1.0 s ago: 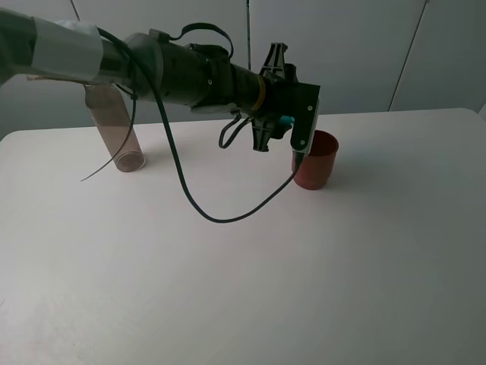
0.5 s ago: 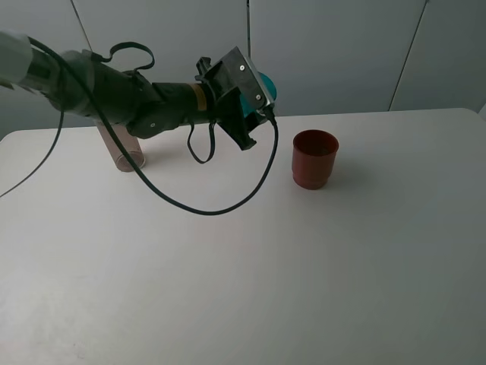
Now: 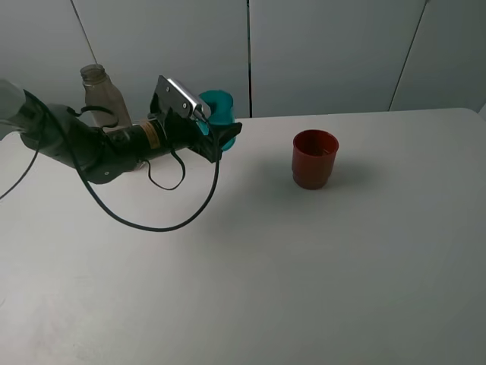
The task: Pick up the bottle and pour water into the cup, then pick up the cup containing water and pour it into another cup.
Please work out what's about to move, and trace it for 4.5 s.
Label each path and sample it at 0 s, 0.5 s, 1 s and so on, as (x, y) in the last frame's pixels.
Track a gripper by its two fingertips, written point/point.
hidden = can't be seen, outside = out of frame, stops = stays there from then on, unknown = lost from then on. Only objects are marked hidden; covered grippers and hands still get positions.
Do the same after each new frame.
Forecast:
teal translucent cup: (217, 120) (218, 144) (209, 154) (208, 157) stops
black robot gripper: (242, 125)/(217, 108) (241, 149)/(220, 131) (233, 159)/(212, 142) (232, 161)/(210, 144) (230, 130)/(204, 110) (207, 62)/(179, 46) outside outside outside outside

